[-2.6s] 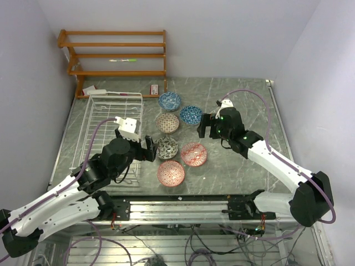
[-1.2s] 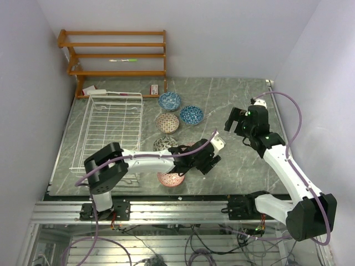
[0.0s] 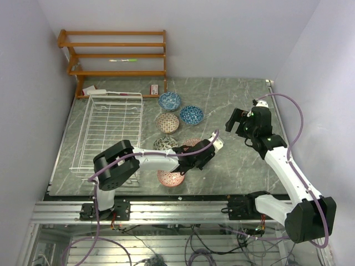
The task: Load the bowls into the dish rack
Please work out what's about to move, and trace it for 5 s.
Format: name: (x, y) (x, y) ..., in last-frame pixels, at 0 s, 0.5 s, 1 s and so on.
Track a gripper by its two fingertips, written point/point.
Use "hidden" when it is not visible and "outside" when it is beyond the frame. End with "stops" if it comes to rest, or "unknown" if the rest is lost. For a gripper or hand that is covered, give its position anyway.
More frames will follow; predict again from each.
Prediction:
red lattice bowl with pale outside: (193, 150) (185, 129) (157, 109) (128, 104) (126, 109) (126, 108) (124, 106) (120, 107) (119, 107) (119, 107) (128, 105)
robot's left gripper: (203, 158)/(204, 159) (205, 142)/(206, 143) (159, 109)/(161, 109) (121, 105)/(122, 104) (122, 105)/(122, 104) (121, 102)/(121, 101) (118, 101)/(118, 100) (117, 101)/(117, 99) (115, 101)/(115, 101) (116, 102)/(116, 102) (125, 100)/(125, 99)

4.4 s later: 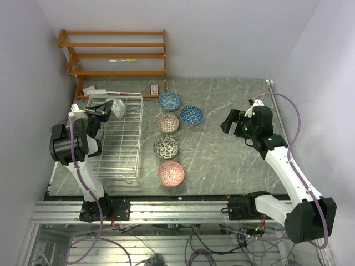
red lattice bowl with pale outside: (116, 108) (128, 105) (130, 104) (132, 104) stops
red patterned bowl with dotted white outside: (171, 173) (171, 173) (171, 173) (171, 173) (171, 173) (171, 173) (171, 173) (171, 173) (171, 173) (170, 171) (168, 162)
robot's left gripper: (114, 102)/(113, 102) (125, 100)/(125, 99) (125, 99)/(125, 97) (123, 106)/(124, 103) (120, 113)/(122, 109) (111, 117)/(119, 104) (133, 106)/(149, 101) (178, 147)/(193, 155) (180, 170)/(190, 174) (180, 175)/(183, 176) (185, 170)/(186, 170)

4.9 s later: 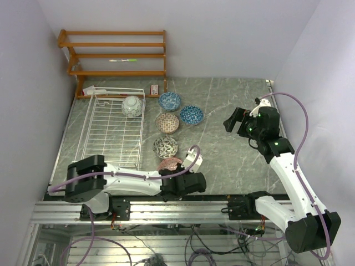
red patterned bowl with dotted white outside: (171, 170) (150, 113) (127, 121) (129, 121) (132, 122) (128, 121) (125, 119) (112, 117) (98, 115) (99, 121) (102, 128)
robot's left gripper: (183, 173)/(184, 173) (159, 116)/(160, 116) (128, 113)/(129, 112) (131, 114)/(131, 113) (128, 116)/(128, 115) (124, 116)/(124, 115) (122, 115)/(122, 115) (118, 115)/(119, 113) (117, 129)/(118, 124) (111, 130)/(116, 119) (103, 124)/(111, 113)
robot's right gripper: (225, 122)/(242, 127) (223, 123)/(241, 127) (222, 123)/(239, 127) (222, 124)/(239, 128) (221, 124)/(238, 128) (219, 122)/(236, 126) stops

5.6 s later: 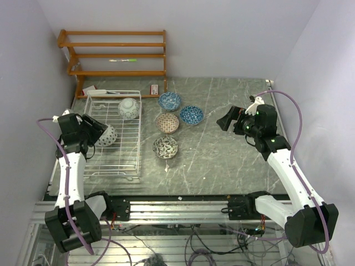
red patterned bowl with dotted white outside: (105, 136) (106, 135) (109, 126) (108, 122) (109, 122) (109, 122) (107, 120) (104, 114) (103, 111) stops
robot's left gripper: (98, 136)/(106, 126) (97, 136)/(104, 126) (97, 130)/(103, 121) (95, 116)/(100, 107) (101, 109)/(108, 102) (112, 124)/(119, 119) (109, 127)/(114, 123) (107, 122)/(112, 118) (106, 119)/(111, 115) (104, 108)/(115, 100) (154, 130)/(169, 132)

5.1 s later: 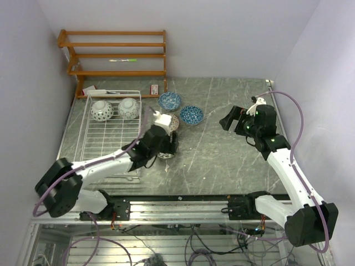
black floral bowl with pink outside: (166, 148) (166, 148) (164, 145) (161, 144) (158, 143) (148, 138) (135, 131) (126, 126) (123, 124) (119, 125) (118, 121)
robot's left gripper: (165, 138)/(178, 143) (176, 142)/(184, 146) (174, 147)/(180, 151) (169, 149)/(172, 150) (168, 149)/(169, 150) (165, 122)/(166, 122) (128, 115)/(129, 115) (126, 122)/(126, 121) (120, 119)/(120, 118) (116, 118)/(117, 118) (115, 117)/(116, 117)

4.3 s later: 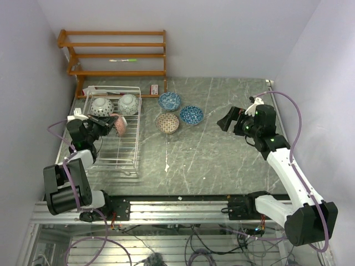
black floral bowl with pink outside: (119, 125) (118, 123) (121, 119) (130, 118) (129, 118) (128, 117) (125, 117) (122, 117) (123, 119) (124, 123) (124, 124)
robot's left gripper: (116, 118)/(117, 117) (116, 119)/(116, 118) (119, 112)/(119, 111) (129, 111)/(129, 110) (126, 112)/(127, 110) (125, 115)/(125, 113) (121, 116)/(121, 114) (114, 115)/(115, 113) (112, 124)/(114, 120) (110, 137)/(112, 133) (95, 125)/(107, 112)

